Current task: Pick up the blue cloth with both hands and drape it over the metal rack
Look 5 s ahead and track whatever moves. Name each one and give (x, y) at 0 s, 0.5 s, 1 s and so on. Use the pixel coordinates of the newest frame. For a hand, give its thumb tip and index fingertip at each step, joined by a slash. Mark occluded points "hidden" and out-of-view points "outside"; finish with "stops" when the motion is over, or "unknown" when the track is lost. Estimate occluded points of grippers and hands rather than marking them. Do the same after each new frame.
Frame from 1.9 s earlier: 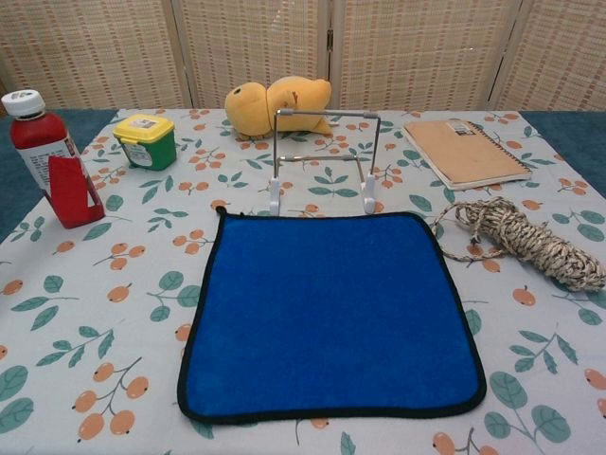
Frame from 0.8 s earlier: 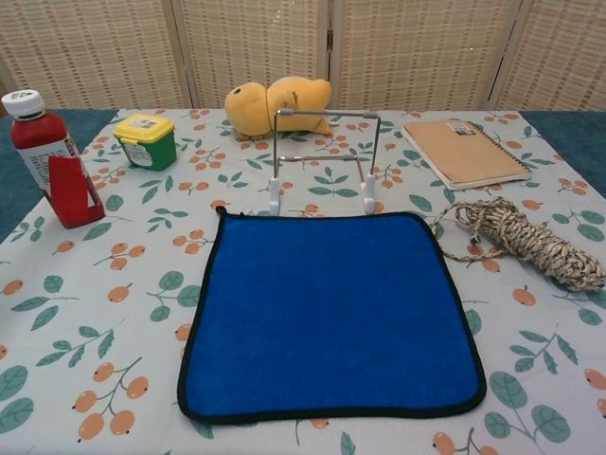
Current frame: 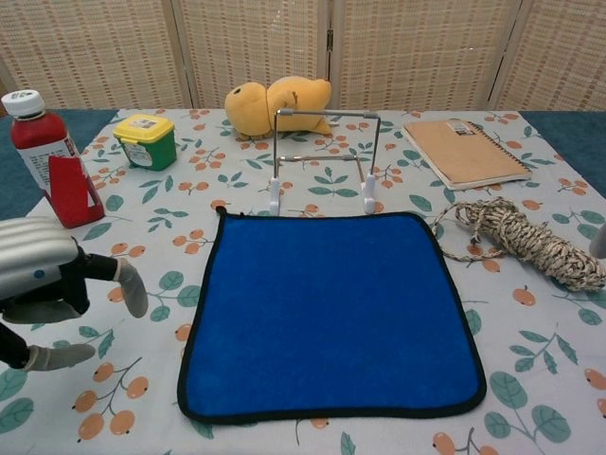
left robot hand: (94, 351)/(139, 315) (133, 399)/(175, 368) (164, 411)/(200, 382) (187, 414)/(209, 392) (202, 404)/(214, 395) (202, 398)/(211, 396) (197, 386)/(206, 383) (194, 378)/(203, 376) (192, 379)/(201, 377) (190, 378)/(200, 377) (189, 375)/(199, 372)
right robot hand: (604, 332)/(596, 255) (577, 375)/(517, 311) (550, 387)/(493, 325) (548, 389)/(493, 327) (549, 386)/(494, 324) (549, 383)/(496, 321) (531, 381)/(483, 330) (503, 391)/(454, 349) (477, 392)/(435, 355) (459, 384)/(431, 355) (450, 375)/(434, 357)

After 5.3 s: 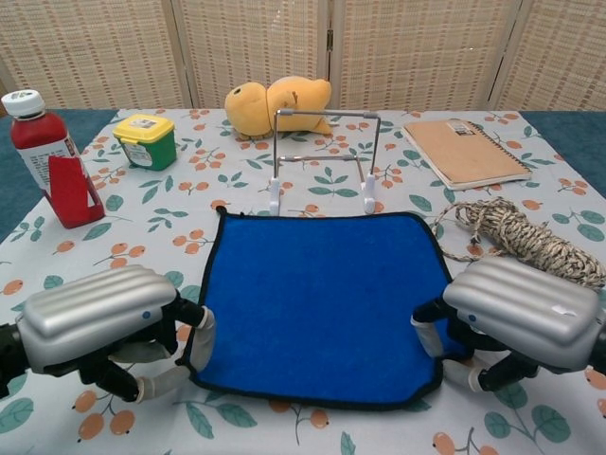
blue cloth with dark grey back: (326, 309) (326, 290) (333, 246) (343, 178) (347, 140) (346, 124) (336, 118) (323, 121) (316, 130) (318, 142) (327, 158)
left robot hand: (187, 371)/(197, 368) (191, 316)/(201, 314) (230, 186)/(237, 183) (253, 82)/(259, 79) (250, 11)/(255, 8) (248, 2)/(253, 0) (237, 1)/(242, 0) (229, 9)/(233, 8) (225, 26)/(230, 24) (220, 42)/(227, 21) (202, 58)/(212, 5)
right robot hand: (444, 366)/(437, 355) (442, 331)/(435, 319) (454, 228)/(448, 220) (470, 119)/(468, 110) (467, 61)/(467, 51) (452, 39)/(453, 31) (430, 35)/(433, 27) (406, 44)/(408, 37) (390, 61)/(392, 54) (393, 75)/(392, 41) (420, 83)/(412, 8)

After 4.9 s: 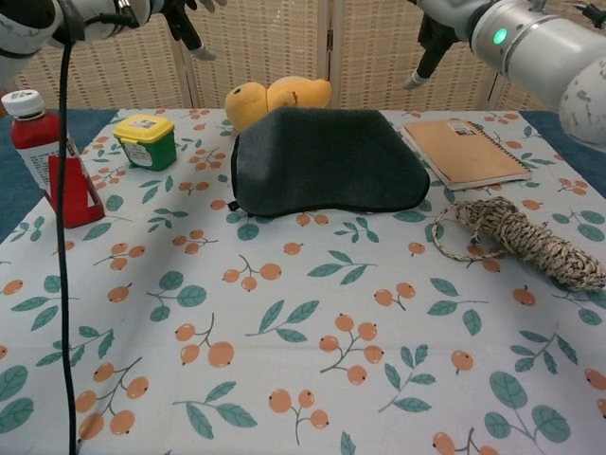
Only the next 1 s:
left robot hand: (214, 58)/(224, 4) (153, 57)/(165, 9) outside
right robot hand: (405, 87)/(397, 1) (480, 66)/(473, 36) outside

